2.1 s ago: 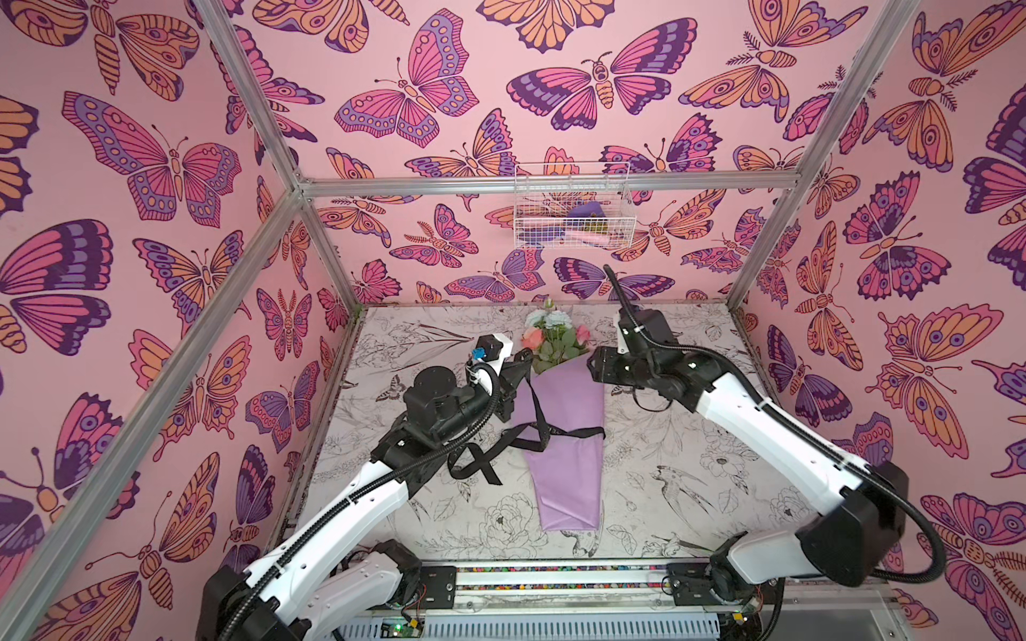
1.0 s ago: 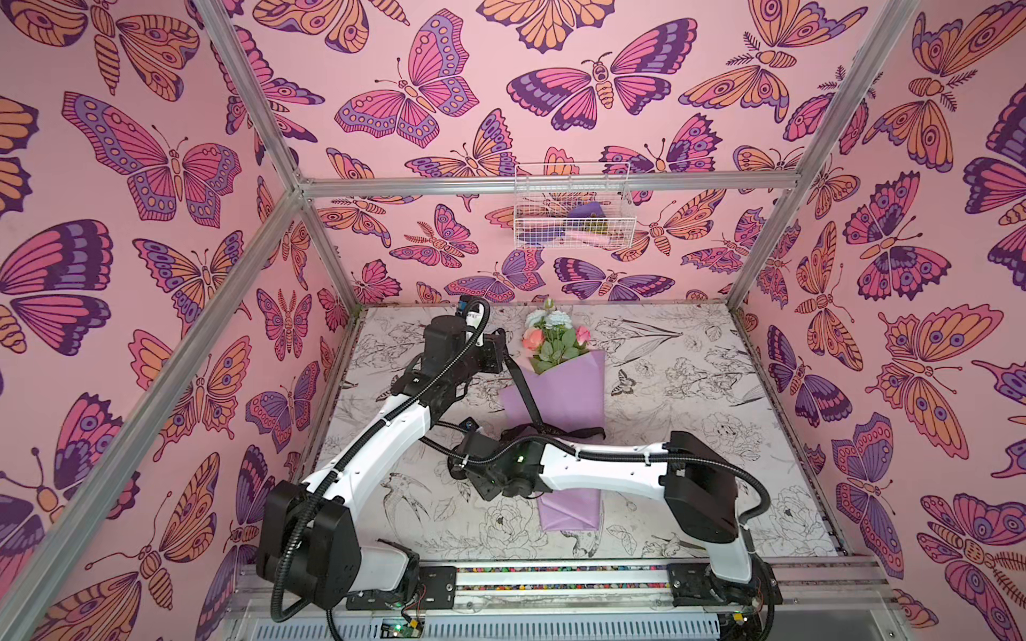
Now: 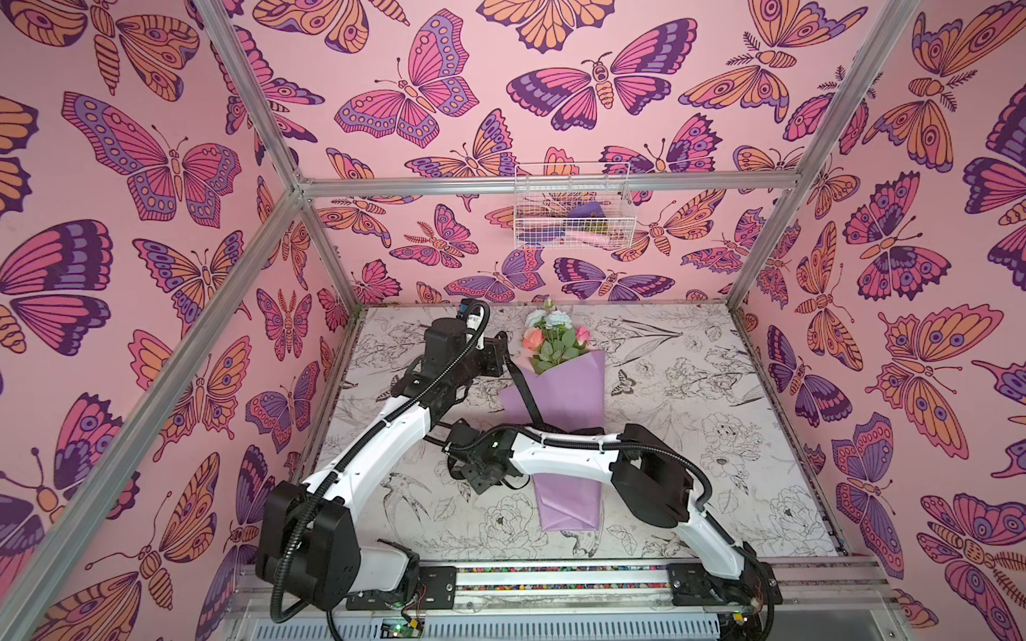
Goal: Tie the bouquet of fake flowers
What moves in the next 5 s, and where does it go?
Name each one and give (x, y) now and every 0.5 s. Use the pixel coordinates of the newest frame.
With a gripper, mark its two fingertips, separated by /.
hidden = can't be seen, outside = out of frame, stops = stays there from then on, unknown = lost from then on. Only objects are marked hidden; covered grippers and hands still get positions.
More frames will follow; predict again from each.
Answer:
black ribbon: (521, 426) (521, 426) (516, 425) (515, 430) (521, 440) (527, 449) stops
robot's left gripper: (506, 343)/(507, 343) (506, 344)/(506, 344) (498, 349)/(499, 349) (467, 379)/(468, 379) (420, 411)/(439, 406) (471, 401)/(497, 398) (521, 411)/(543, 413) (524, 422)/(540, 424) (534, 426)/(535, 426) (546, 412)/(546, 412) (554, 412)/(555, 412)
robot's right gripper: (474, 479)/(493, 464) (485, 471)/(488, 469) (501, 478)/(501, 477) (535, 457)/(536, 457) (603, 439)/(604, 439) (599, 447)/(600, 447) (592, 445)/(593, 446) (579, 450)/(580, 450) (578, 453)/(579, 453) (571, 444)/(572, 444) (562, 418)/(562, 418)

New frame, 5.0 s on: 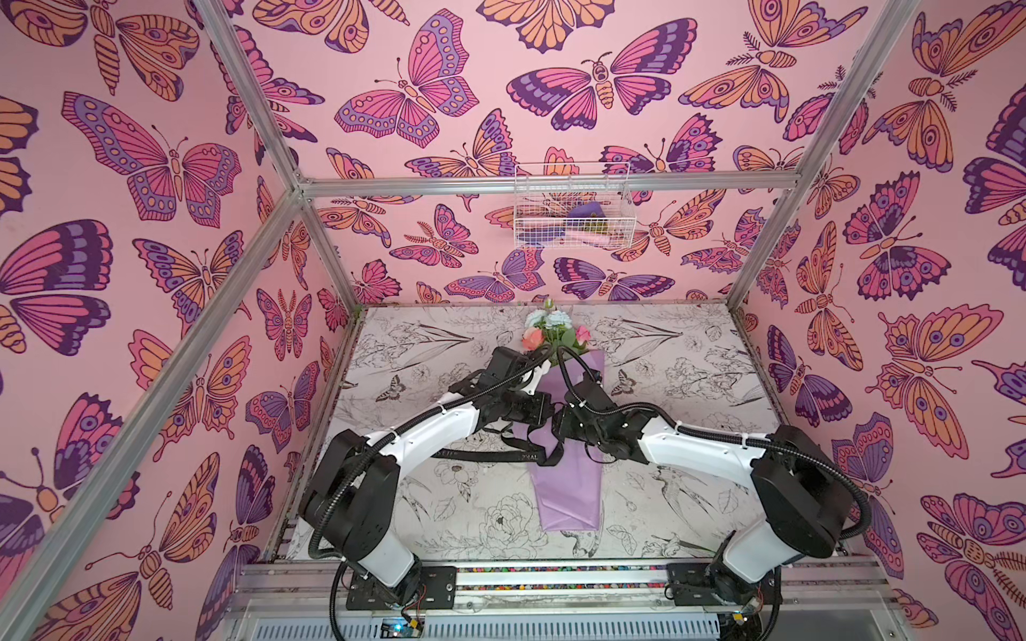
robot's left gripper: (554, 412)/(555, 412) (559, 416)/(560, 416) (567, 431)/(568, 431) (570, 465)/(570, 466) (558, 474)/(558, 475) (547, 479)/(548, 480) stops
robot's right gripper: (562, 418)/(562, 418) (563, 425)/(573, 428) (596, 424)/(604, 427) (582, 408)/(595, 410) (558, 436)/(572, 436) (553, 446)/(566, 445) (556, 439)/(568, 437) (572, 439)/(579, 438) (556, 441)/(563, 441) (542, 444)/(554, 443) (548, 445)/(552, 444)

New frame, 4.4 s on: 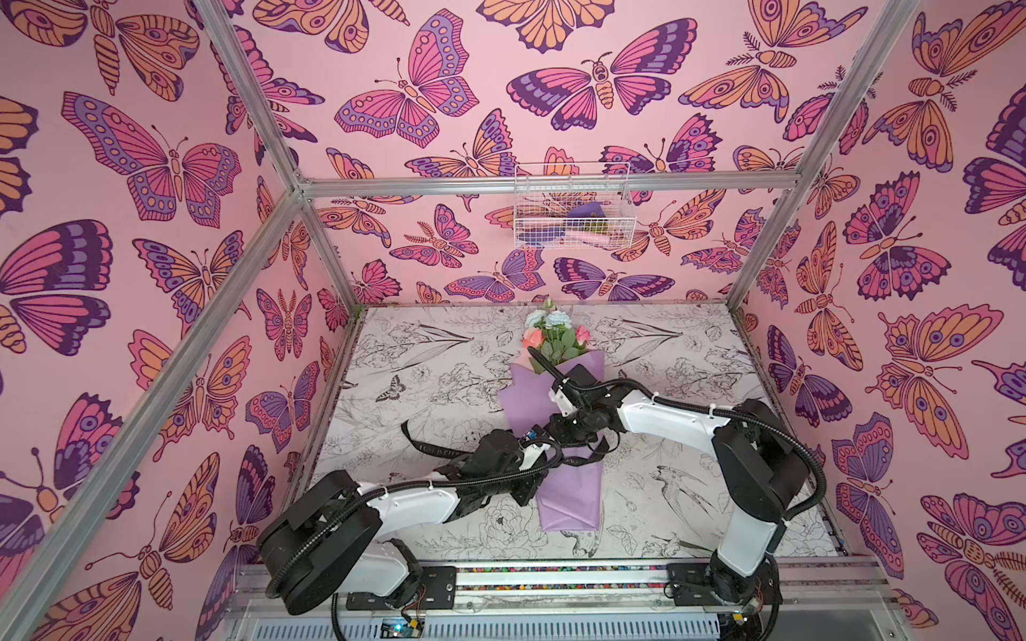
black ribbon: (521, 450) (524, 448) (528, 445) (538, 438) (545, 431) (545, 431) (545, 431) (545, 431) (545, 428) stops
robot's left gripper: (546, 473)/(547, 474) (547, 473)/(548, 474) (547, 468)/(548, 469) (544, 419)/(566, 434) (511, 434)/(536, 450) (522, 424)/(540, 445) (529, 435)/(536, 445) (531, 436)/(536, 443) (531, 435)/(531, 436) (512, 429)/(513, 430) (494, 430)/(495, 430)
robot's right gripper: (546, 443)/(556, 442) (546, 447)/(553, 445) (551, 430)/(552, 429) (586, 389)/(586, 389) (600, 383)/(601, 383) (597, 389)/(598, 389) (595, 389)/(595, 389) (594, 389)/(594, 389) (601, 390)/(601, 390) (633, 383)/(634, 383) (677, 401)/(678, 401)

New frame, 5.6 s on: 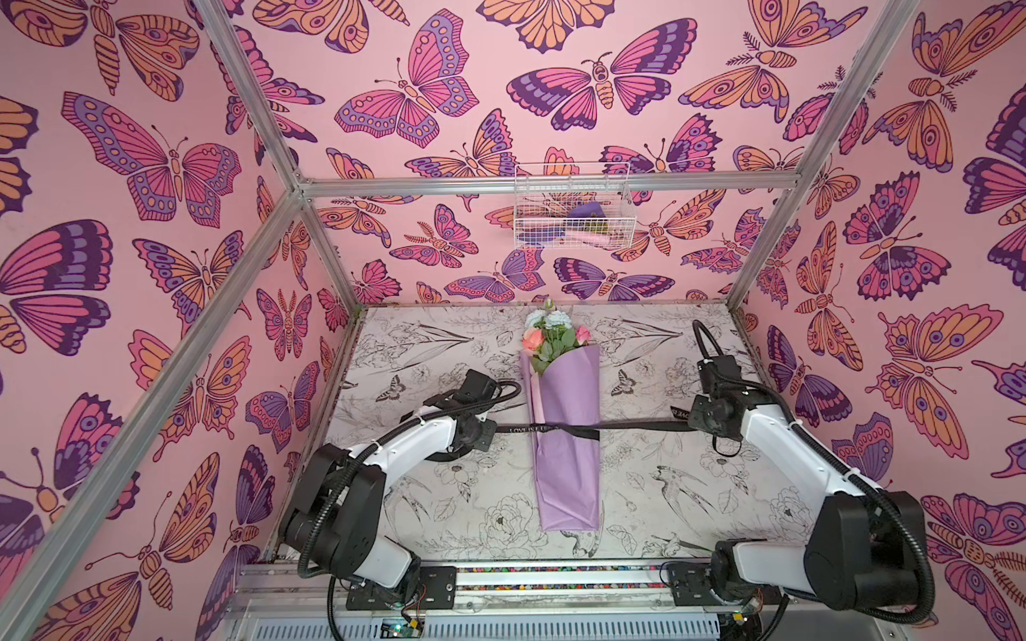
robot's left gripper: (476, 434)/(477, 435) (447, 431)/(447, 431) (417, 440)/(418, 439) (397, 440)/(398, 439) (410, 432)/(410, 431) (427, 406)/(428, 406) (434, 402)/(434, 401) (437, 395)/(438, 395) (437, 395)/(438, 395) (446, 406)/(446, 406) (473, 436)/(496, 426)
robot's right gripper: (711, 422)/(712, 423) (737, 432)/(737, 432) (752, 433)/(753, 434) (758, 440)/(759, 441) (766, 439)/(767, 440) (751, 424)/(768, 442) (599, 412)/(618, 405) (514, 460)/(531, 437) (505, 440)/(518, 422) (528, 414)/(529, 413) (542, 417)/(543, 417)

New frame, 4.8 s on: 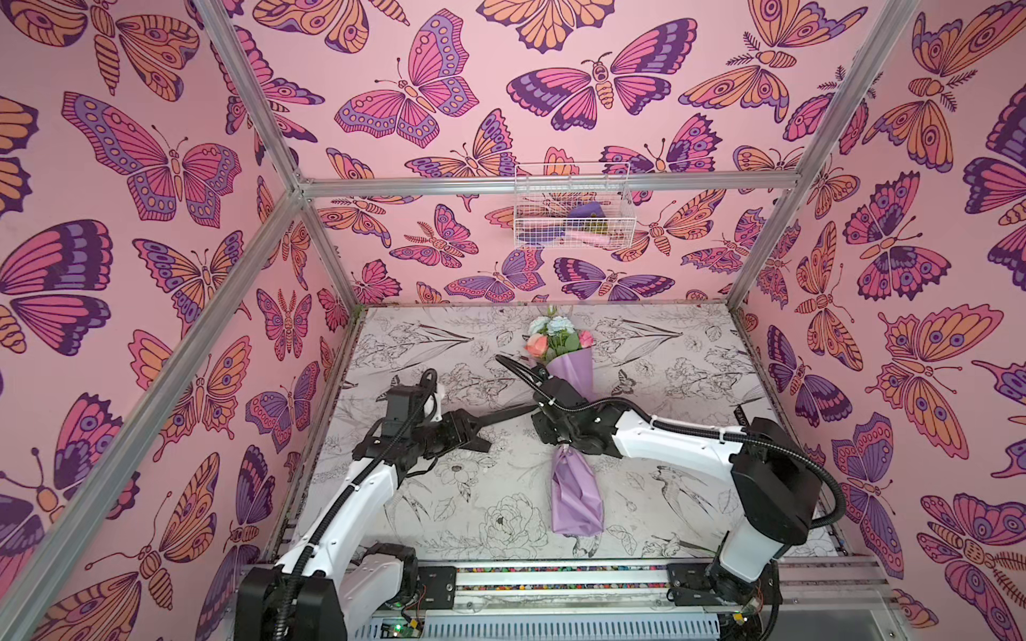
black ribbon: (566, 431) (566, 437) (566, 439) (566, 439) (566, 439) (567, 439) (570, 439) (571, 439) (571, 439) (570, 432) (543, 417)
robot's left gripper: (462, 433)/(481, 423) (501, 428)/(526, 431) (525, 438)/(544, 444) (534, 430)/(544, 432) (542, 421)/(542, 421) (546, 420)/(546, 420) (554, 421)/(554, 421) (557, 426)/(558, 426) (563, 426)/(564, 427) stops
robot's right gripper: (541, 410)/(542, 410) (544, 417)/(545, 417) (548, 415)/(548, 415) (547, 415)/(547, 415) (547, 417)/(549, 416) (604, 416)/(626, 416) (718, 443)/(749, 471) (712, 446)/(743, 473) (717, 447)/(718, 448) (693, 363)/(694, 364) (605, 317)/(606, 317)

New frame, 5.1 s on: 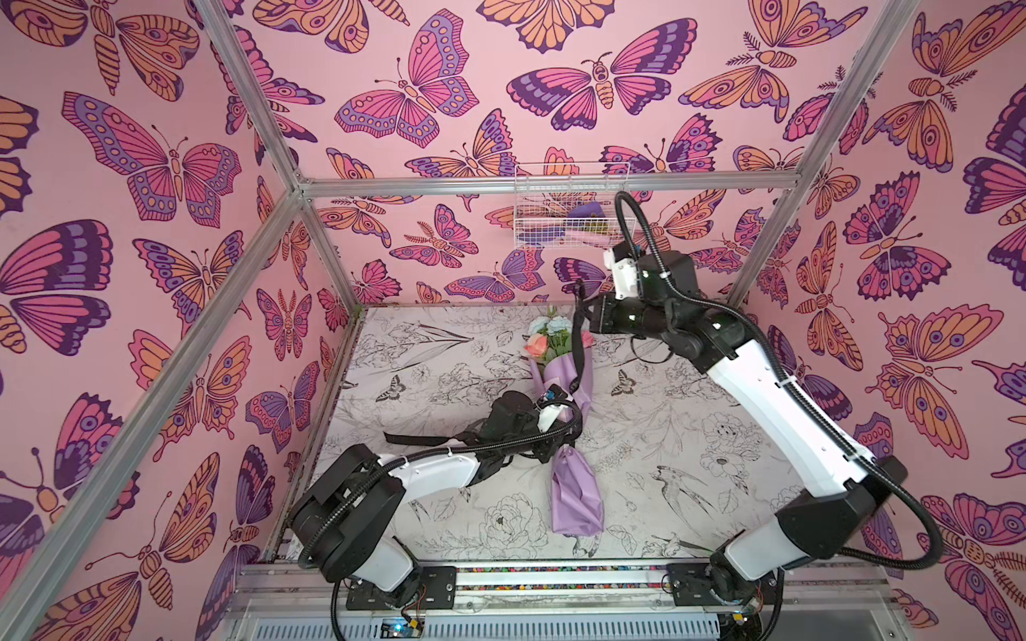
black ribbon: (534, 412) (500, 407) (486, 433) (485, 447) (485, 461) (485, 471) (488, 470) (489, 470) (489, 469) (492, 466) (504, 455)
robot's left gripper: (570, 428)/(570, 428) (575, 434)/(576, 435) (582, 443)/(583, 444) (584, 445)/(584, 446) (582, 442)/(582, 443) (559, 414)/(560, 415) (556, 412)/(557, 412) (557, 417)/(557, 417) stops
robot's right gripper: (580, 307)/(581, 308) (489, 343)/(490, 343) (459, 410)/(460, 410) (458, 441)/(480, 424) (593, 348)/(625, 342) (610, 421)/(635, 410) (510, 541)/(522, 509) (471, 554)/(476, 521) (455, 533)/(458, 505) (455, 522)/(458, 502) (477, 494)/(478, 493)

